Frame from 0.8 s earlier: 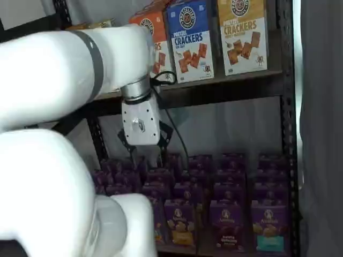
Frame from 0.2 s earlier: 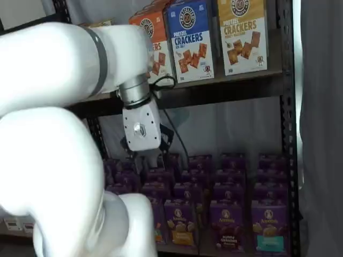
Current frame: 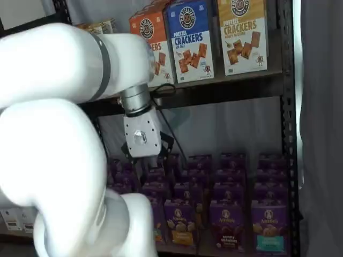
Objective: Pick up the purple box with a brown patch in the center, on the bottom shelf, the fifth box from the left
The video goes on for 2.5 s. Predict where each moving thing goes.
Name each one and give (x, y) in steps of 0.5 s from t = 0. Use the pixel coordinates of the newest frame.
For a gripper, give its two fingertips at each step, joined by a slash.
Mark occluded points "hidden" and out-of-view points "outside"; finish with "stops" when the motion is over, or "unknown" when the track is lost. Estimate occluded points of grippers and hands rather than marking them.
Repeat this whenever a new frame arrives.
gripper: (141, 174)/(167, 171) (144, 187)/(168, 186) (152, 199)/(175, 197) (163, 206)/(186, 205) (174, 206)/(195, 205) (182, 207)/(203, 206)

